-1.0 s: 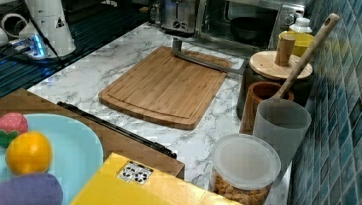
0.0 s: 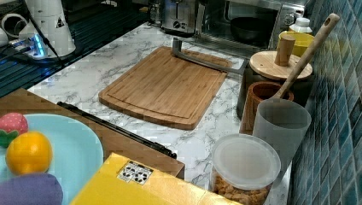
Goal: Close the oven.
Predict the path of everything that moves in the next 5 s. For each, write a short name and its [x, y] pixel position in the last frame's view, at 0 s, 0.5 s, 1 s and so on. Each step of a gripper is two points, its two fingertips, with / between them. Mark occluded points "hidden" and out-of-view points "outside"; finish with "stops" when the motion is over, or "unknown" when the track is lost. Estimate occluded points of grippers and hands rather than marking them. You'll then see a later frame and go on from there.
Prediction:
glass toaster oven door: [218, 50] [218, 50] [218, 50] [218, 50] [218, 50] [218, 50] [218, 50] [218, 49] [218, 49] [220, 44] [224, 36]
black robot gripper: outside outside outside [193, 51]/[189, 47] [194, 63]/[191, 60] [205, 63]/[203, 60] [210, 60]/[207, 58] [212, 58]/[209, 57] [213, 57]/[210, 55] [217, 49]/[213, 48] [222, 37]/[218, 36]

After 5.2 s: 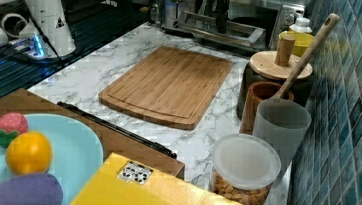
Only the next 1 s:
glass toaster oven door: [225, 33] [230, 29] [235, 25]
black robot gripper: [223, 32]/[220, 31] [228, 20]/[225, 19] [233, 8]/[229, 7]

